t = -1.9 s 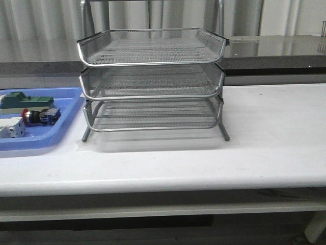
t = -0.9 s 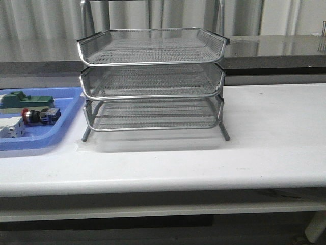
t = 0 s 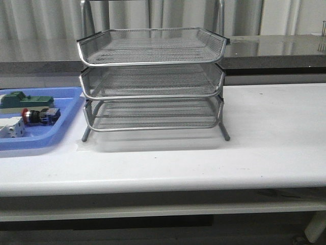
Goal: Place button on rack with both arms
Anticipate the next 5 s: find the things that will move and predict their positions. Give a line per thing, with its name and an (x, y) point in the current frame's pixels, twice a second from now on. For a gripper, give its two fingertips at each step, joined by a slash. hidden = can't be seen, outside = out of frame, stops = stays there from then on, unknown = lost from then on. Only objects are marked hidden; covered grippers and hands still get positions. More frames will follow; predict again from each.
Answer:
silver mesh tray: (152, 80) (152, 80) (152, 80) (152, 80) (152, 80) (152, 80) (152, 80) (151, 80) (151, 83) (151, 86) (152, 96)
robot's right gripper: outside outside (299, 39)/outside (261, 73)/(286, 92) (223, 76)/(243, 93) (206, 84)/(225, 100) (209, 83)/(223, 95) (214, 87)/(218, 91) (213, 88)/(217, 91) (220, 98)/(224, 102) (237, 117)/(243, 120)

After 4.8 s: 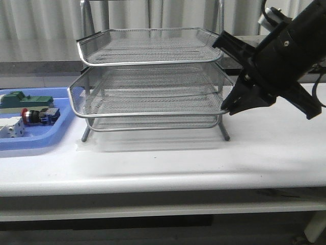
silver mesh tray: (152, 91) (153, 103) (153, 108) stops
robot's right gripper: (230, 109)/(235, 112) (247, 128)/(253, 132) (255, 137)/(261, 141) (253, 101)/(283, 118) outside outside outside outside stops

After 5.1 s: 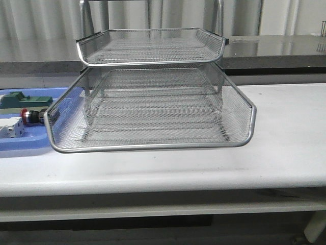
red-capped push button: (41, 116) (41, 116) (41, 116) (41, 116) (41, 116) (41, 116) (41, 116) (41, 116) (40, 116) (39, 116) (35, 95)
robot's left gripper: outside outside outside outside outside (9, 74)/(28, 88) (29, 105)/(42, 120) (37, 113)/(47, 130) (42, 125)/(52, 142) (45, 129)/(52, 140) (41, 119)/(45, 125)

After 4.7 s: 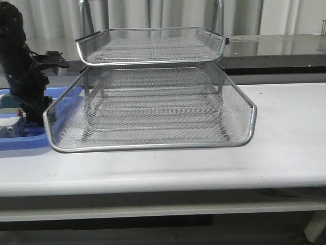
red-capped push button: (37, 116) (34, 81) (24, 35) (29, 6) (92, 44) (132, 90) (140, 103) (141, 106) stops
robot's left gripper: (46, 130)/(51, 138) (40, 96)/(45, 102) (28, 50)/(36, 55) (29, 18)/(37, 25) (109, 54)/(115, 60) (142, 106)/(148, 114) (148, 120)/(155, 127) (147, 118)/(159, 131) (139, 59)/(154, 67) outside outside

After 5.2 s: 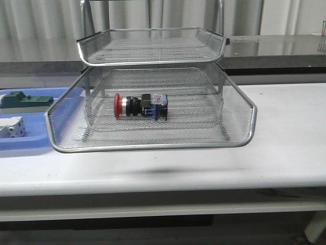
red-capped push button: (141, 106) (141, 106) (141, 106) (141, 106) (141, 106) (141, 106) (141, 106) (141, 106) (141, 106) (142, 99) (143, 84)
silver mesh tray: (151, 108) (151, 108) (151, 108) (151, 108) (151, 108) (151, 108) (151, 108) (151, 108) (151, 108) (151, 101) (152, 88)
robot's right gripper: outside outside outside outside outside outside outside (246, 139)/(246, 139) (182, 201)/(182, 201) (165, 159)/(165, 159) (166, 120)/(166, 120)

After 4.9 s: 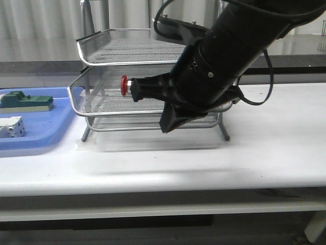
red-capped push button: (143, 86) (144, 76) stops
silver mesh tray: (152, 90) (151, 79) stops
robot's right gripper: (165, 127)/(165, 127) (165, 105)/(165, 105) (168, 92)/(168, 92) (255, 48)/(255, 48) outside outside outside outside outside outside outside

